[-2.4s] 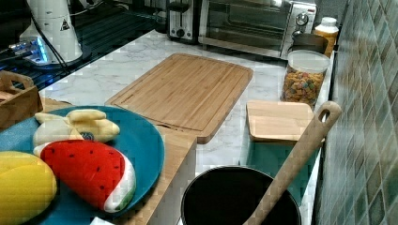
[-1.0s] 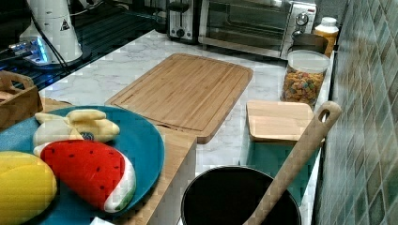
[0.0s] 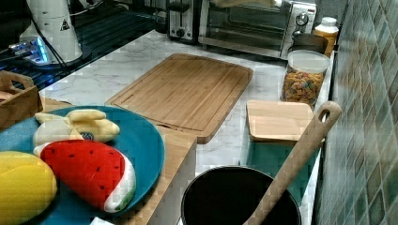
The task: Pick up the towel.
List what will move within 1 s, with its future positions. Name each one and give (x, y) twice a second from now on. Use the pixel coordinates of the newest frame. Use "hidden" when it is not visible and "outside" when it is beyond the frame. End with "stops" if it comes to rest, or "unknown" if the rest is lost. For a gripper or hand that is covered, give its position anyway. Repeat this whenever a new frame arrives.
beige towel: (239, 2) (222, 12) (204, 22)

